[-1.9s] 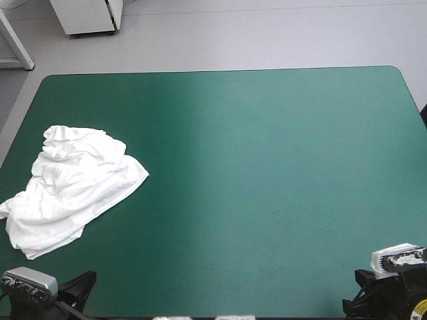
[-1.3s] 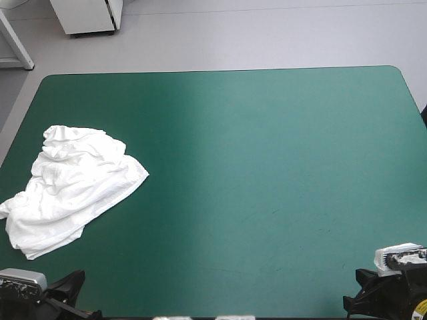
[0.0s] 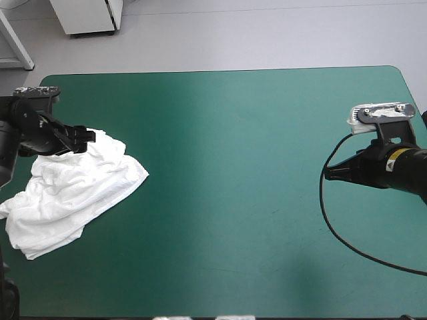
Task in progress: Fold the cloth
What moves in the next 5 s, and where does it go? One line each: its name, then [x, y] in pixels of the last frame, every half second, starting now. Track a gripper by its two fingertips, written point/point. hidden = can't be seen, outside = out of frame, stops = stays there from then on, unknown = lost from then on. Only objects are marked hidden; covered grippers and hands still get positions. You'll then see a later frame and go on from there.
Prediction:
white T-shirt: [73, 187] [73, 187] [84, 189] [140, 198] [196, 206] [234, 216] [248, 226] [253, 230] stops
left gripper: [55, 141]/[83, 130] [58, 162]/[87, 153] [73, 181]/[101, 175] [137, 192]/[156, 189] [201, 203]/[210, 203] [233, 199]/[243, 199] [224, 175]/[247, 173] [178, 179]/[194, 157] [160, 219]/[181, 204] [160, 226]/[185, 214] [174, 223]/[181, 219]
right gripper: [328, 173]/[330, 169] [331, 173]/[333, 169] [337, 171]/[339, 167] [351, 160]/[353, 155] [366, 149]/[368, 144] [372, 143]/[374, 138] [368, 144]/[371, 139] [364, 145]/[366, 140] [361, 148]/[368, 138] [360, 150]/[372, 137] [356, 162]/[371, 144]

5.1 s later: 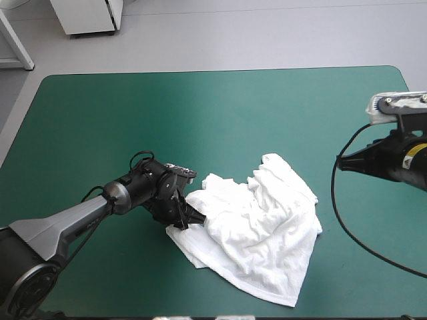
white T-shirt: [253, 230] [254, 230] [254, 230] [254, 230] [254, 230] [252, 219] [243, 181] [221, 110] [230, 104] [237, 127] [244, 151]
left gripper: [176, 223]/[180, 220] [179, 223]/[183, 221] [179, 223]/[183, 221] [179, 223]/[183, 221] [179, 223]/[183, 221] [175, 203]/[178, 201] [158, 128]/[161, 125] [77, 18]/[81, 14] [76, 4]/[81, 4] [114, 41]/[118, 41] [153, 79]/[156, 78]
right gripper: [356, 164]/[371, 145] [340, 205]/[335, 179] [317, 243]/[309, 216] [293, 285]/[283, 260] [285, 301]/[276, 283] [285, 271]/[283, 267] [296, 168]/[298, 163] [338, 36]/[341, 30] [348, 4]/[352, 4] [330, 40]/[332, 40] [311, 77]/[312, 75]

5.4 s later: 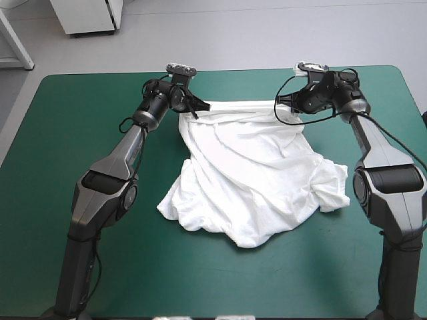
white T-shirt: [250, 171] [250, 171] [250, 171] [250, 171] [250, 171] [251, 171] [251, 171] [252, 171] [251, 171] [251, 170] [251, 153]
left gripper: [186, 111]/[189, 110] [168, 96]/[180, 87] [150, 83]/[170, 66] [137, 163]/[159, 143] [150, 201]/[172, 184] [163, 204]/[180, 192] [171, 206]/[181, 199] [179, 208]/[183, 206] [179, 207]/[182, 205] [171, 197]/[175, 195] [156, 142]/[160, 139]
right gripper: [295, 109]/[294, 107] [307, 101]/[307, 89] [321, 95]/[319, 74] [341, 148]/[338, 123] [348, 165]/[344, 139] [345, 172]/[342, 147] [341, 180]/[338, 157] [336, 188]/[334, 168] [329, 202]/[328, 186] [331, 188]/[330, 182] [344, 141]/[344, 137]

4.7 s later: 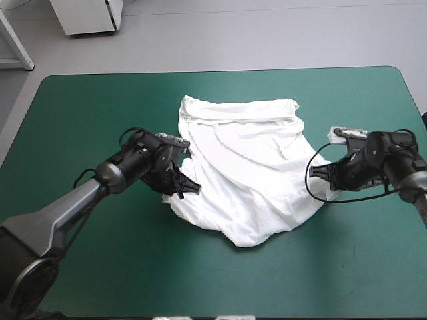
white T-shirt: [251, 169] [251, 144] [234, 129] [233, 148] [236, 184] [237, 198] stops
left gripper: [169, 193]/[172, 191] [146, 114]/[149, 110] [66, 21]/[68, 15] [27, 8]/[30, 2] [122, 76]/[125, 73] [166, 114]/[169, 112] [163, 108]/[173, 98] [144, 128]/[162, 109] [126, 179]/[143, 157] [131, 217]/[151, 198] [143, 226]/[164, 212]
right gripper: [332, 183]/[331, 180] [353, 118]/[354, 114] [413, 44]/[415, 39] [426, 33]/[426, 28] [356, 91]/[356, 87] [312, 112]/[312, 109] [299, 109]/[299, 100] [313, 128]/[311, 108] [341, 164]/[338, 137] [350, 175]/[347, 145] [352, 176]/[349, 146]

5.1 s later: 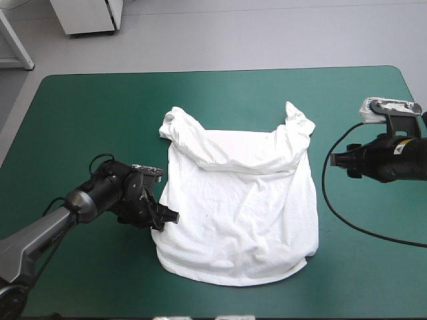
white T-shirt: [237, 199] [238, 199] [238, 199] [237, 198] [237, 197] [238, 196] [236, 174] [231, 147] [224, 124] [226, 103] [225, 55]
left gripper: [145, 227]/[167, 213] [158, 227]/[163, 224] [161, 228]/[164, 226] [161, 228]/[164, 226] [161, 228]/[164, 226] [162, 226]/[165, 224] [149, 162]/[153, 158] [112, 80]/[116, 75] [41, 7]/[45, 3] [121, 0]/[125, 0] [137, 3]/[140, 2]
right gripper: [352, 176]/[349, 146] [354, 178]/[351, 148] [342, 196]/[338, 169] [316, 241]/[310, 218] [307, 243]/[304, 231] [304, 242]/[303, 239] [323, 173]/[323, 169] [354, 89]/[357, 84] [403, 25]/[406, 19] [328, 3]/[330, 0] [305, 12]/[308, 11]

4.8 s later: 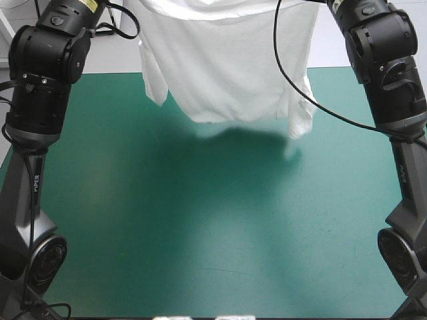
white T-shirt: [228, 53] [220, 59] [218, 92] [225, 115] [226, 150] [227, 180] [226, 185] stops
left gripper: [128, 0]/[132, 0] [152, 8]/[155, 7] [164, 58]/[167, 56] [163, 122]/[167, 121] [153, 197]/[157, 195] [145, 243]/[148, 241] [131, 244]/[143, 243] [102, 200]/[136, 202] [106, 149]/[135, 143] [124, 164]/[148, 154] [138, 175]/[158, 176]
right gripper: [311, 0]/[314, 0] [296, 33]/[298, 31] [283, 76]/[285, 74] [295, 138]/[297, 135] [309, 197]/[311, 194] [318, 232]/[320, 229] [319, 231]/[328, 226] [318, 205]/[344, 194] [320, 187]/[339, 173] [318, 183]/[338, 169] [316, 177]/[335, 163]

